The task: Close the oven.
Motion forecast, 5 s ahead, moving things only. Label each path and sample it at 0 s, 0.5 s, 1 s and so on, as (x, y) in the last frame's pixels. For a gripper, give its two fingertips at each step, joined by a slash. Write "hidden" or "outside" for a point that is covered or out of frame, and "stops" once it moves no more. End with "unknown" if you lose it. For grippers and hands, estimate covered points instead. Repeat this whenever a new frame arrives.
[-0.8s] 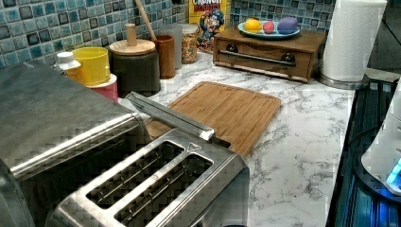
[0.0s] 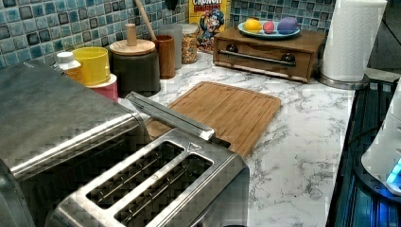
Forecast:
glass oven door with metal handle: (142, 138) (142, 138) (142, 138) (142, 138) (142, 138) (142, 138) (142, 138) (142, 138) (142, 138) (140, 134) (137, 129)
black robot gripper: (173, 11)/(170, 9) (181, 43)/(178, 40) (190, 75)/(185, 72) (196, 90)/(191, 87) (194, 109)/(190, 106) (194, 122)/(189, 119) (183, 120)/(179, 116) (175, 122)/(170, 119) (175, 124)/(170, 121) (168, 112)/(164, 108) (160, 97)/(155, 94)

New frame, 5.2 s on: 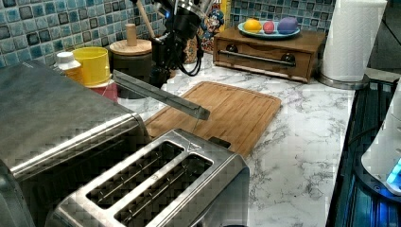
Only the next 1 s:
glass oven door with metal handle: (136, 127) (131, 123) (122, 120)
black robot gripper: (156, 92)/(152, 88) (147, 86)/(142, 83) (124, 83)/(120, 80)

